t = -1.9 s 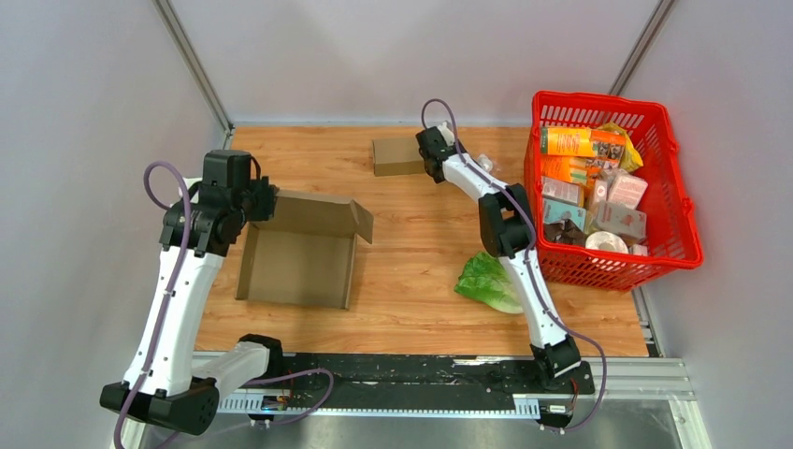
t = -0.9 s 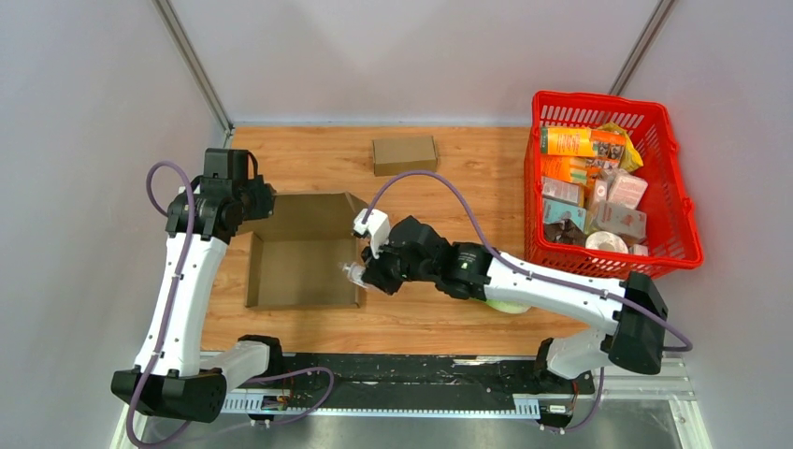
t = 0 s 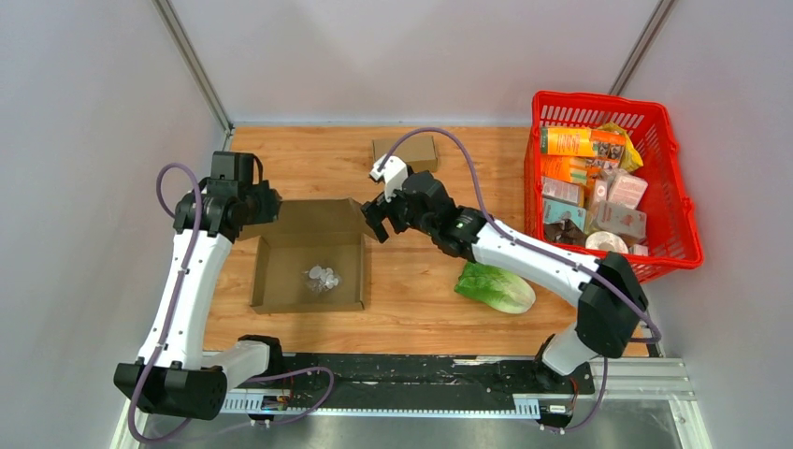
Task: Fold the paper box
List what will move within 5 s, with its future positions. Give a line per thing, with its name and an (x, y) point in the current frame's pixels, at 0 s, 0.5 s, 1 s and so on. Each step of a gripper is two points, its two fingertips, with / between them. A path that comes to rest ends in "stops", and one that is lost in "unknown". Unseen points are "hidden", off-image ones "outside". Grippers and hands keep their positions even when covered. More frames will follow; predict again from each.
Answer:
large brown cardboard box: (311, 254) (313, 248) (334, 221) (350, 209) (353, 205) (351, 205) (350, 202) (345, 208) (343, 224) (342, 238) (339, 244)
small clear plastic bag: (322, 278) (325, 277) (342, 262) (354, 254) (357, 251) (356, 251) (355, 250) (358, 251) (361, 260) (359, 270) (356, 273)
robot's left gripper: (277, 199)/(277, 199) (287, 205)/(297, 178) (271, 239)/(296, 229) (277, 191)/(301, 184) (279, 179)/(303, 178) (286, 161)/(306, 165) (298, 181)/(298, 181) (297, 182)/(297, 182) (296, 203)/(296, 203) (295, 212)/(295, 212) (292, 218)/(292, 218)
robot's right gripper: (368, 222)/(394, 198) (368, 206)/(368, 206) (399, 191)/(399, 191) (416, 182)/(416, 182) (417, 176)/(417, 176) (414, 174)/(414, 174) (408, 172)/(408, 172) (402, 169)/(402, 169) (399, 197)/(399, 197) (398, 212)/(399, 212) (395, 221)/(397, 222)

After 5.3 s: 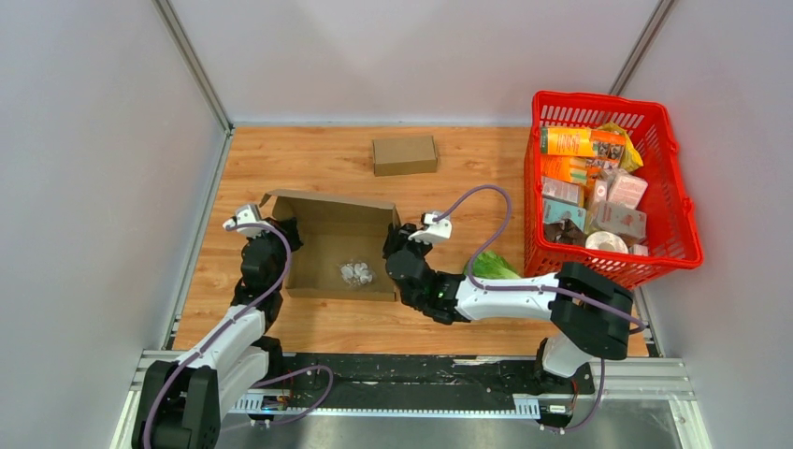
large brown cardboard box: (338, 244) (338, 235) (338, 228) (343, 226) (343, 238) (341, 248) (338, 246) (338, 246) (334, 253) (334, 256) (334, 259)
small clear plastic bag: (356, 273) (355, 267) (355, 263) (357, 265) (354, 271) (350, 277) (349, 278) (349, 278) (342, 284) stops
robot's left gripper: (291, 218)/(291, 218) (283, 220)/(283, 220) (284, 219)/(284, 219) (293, 214)/(293, 214) (294, 216)/(294, 216) (292, 224)/(292, 224) (288, 226)/(288, 226) (288, 226)/(288, 226) (289, 226)/(289, 226) (290, 225)/(290, 225) (295, 240)/(304, 236)
robot's right gripper: (392, 227)/(396, 228) (386, 259)/(419, 250) (384, 206)/(405, 189) (391, 191)/(393, 191) (394, 210)/(396, 210) (394, 230)/(402, 231) (409, 244)/(444, 243) (390, 177)/(414, 188) (375, 195)/(391, 220) (378, 194)/(387, 224) (381, 218)/(391, 242)

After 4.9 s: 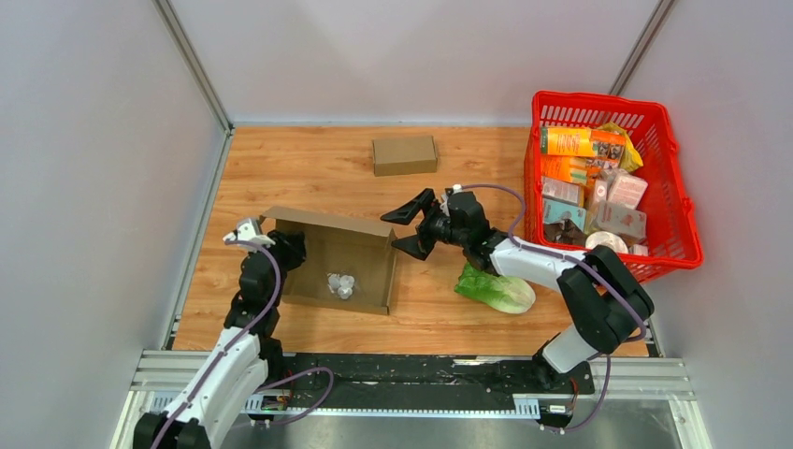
robot's left gripper: (294, 236)/(302, 232) (292, 273)/(304, 265) (294, 285)/(305, 282) (310, 197)/(319, 196) (331, 255)/(338, 254) (336, 269)/(343, 266) (314, 250)/(326, 248) (301, 258)/(314, 254) (263, 263)/(283, 251) (278, 272)/(290, 264) (291, 252)/(298, 247)
robot's right gripper: (381, 218)/(392, 243) (384, 215)/(394, 237) (381, 204)/(391, 225) (392, 208)/(416, 223) (399, 261)/(423, 265) (373, 266)/(394, 273) (373, 265)/(391, 272) (376, 268)/(384, 270) (372, 261)/(387, 261) (386, 265)/(404, 264) (392, 254)/(407, 255)

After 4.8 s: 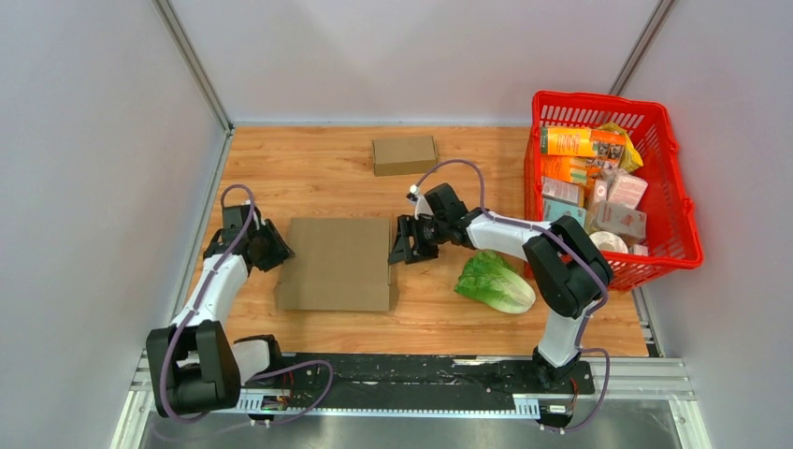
large brown cardboard box: (338, 264) (343, 252) (343, 252) (351, 249) (359, 247) (367, 245) (383, 258) (385, 260) (386, 260) (389, 259) (394, 255)
robot's left gripper: (286, 260)/(294, 255) (283, 250)/(299, 239) (287, 250)/(303, 235) (282, 246)/(296, 230) (304, 239)/(315, 225) (311, 232)/(317, 225) (319, 239)/(321, 236) (313, 254)/(325, 240) (320, 254)/(332, 239) (325, 254)/(337, 240) (336, 252)/(349, 239)
robot's right gripper: (390, 261)/(406, 261) (395, 247)/(415, 247) (391, 237)/(401, 239) (404, 235)/(408, 237) (411, 231)/(414, 232) (412, 227)/(424, 231) (408, 226)/(438, 221) (428, 220)/(436, 219) (429, 222)/(432, 222) (433, 220)/(434, 220) (437, 217)/(438, 217)

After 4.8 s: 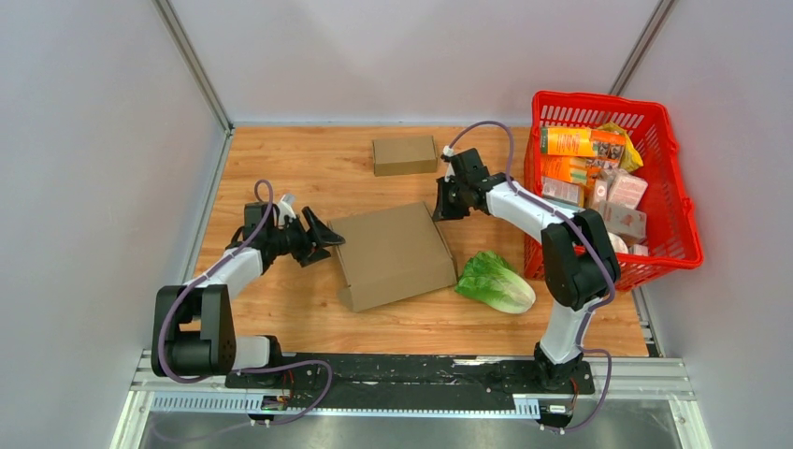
robot's left gripper: (331, 253)/(344, 240) (342, 247)/(353, 234) (350, 242)/(356, 229) (335, 251)/(340, 232) (331, 263)/(334, 242) (325, 258)/(329, 236) (311, 250)/(311, 226) (288, 221)/(299, 212) (303, 230)/(320, 228) (318, 236)/(331, 235) (323, 229)/(332, 231)
robot's right gripper: (436, 218)/(437, 218) (439, 215)/(440, 215) (436, 216)/(456, 217) (373, 277)/(393, 240) (363, 290)/(373, 252) (364, 276)/(373, 250) (376, 267)/(383, 246) (357, 230)/(368, 203) (374, 264)/(382, 242) (373, 259)/(382, 237) (372, 258)/(381, 236)

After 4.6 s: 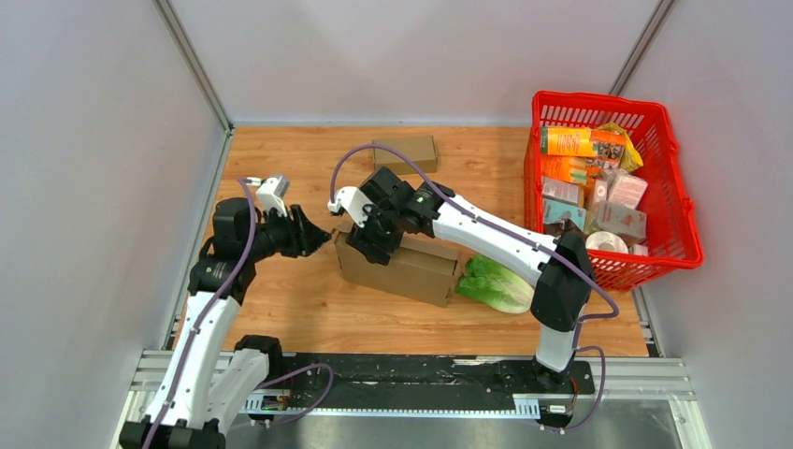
robot's left gripper: (318, 233)/(329, 234) (324, 230)/(333, 233) (332, 228)/(336, 230) (332, 231)/(332, 231) (333, 228)/(333, 228) (333, 234)/(333, 234) stops
robot's right gripper: (372, 259)/(381, 236) (372, 259)/(380, 236) (370, 258)/(378, 236) (373, 260)/(394, 232) (398, 262)/(427, 235) (381, 240)/(411, 215) (383, 240)/(413, 216) (447, 252)/(471, 240) (449, 253)/(452, 252) (448, 251)/(448, 251) (448, 247)/(448, 247)

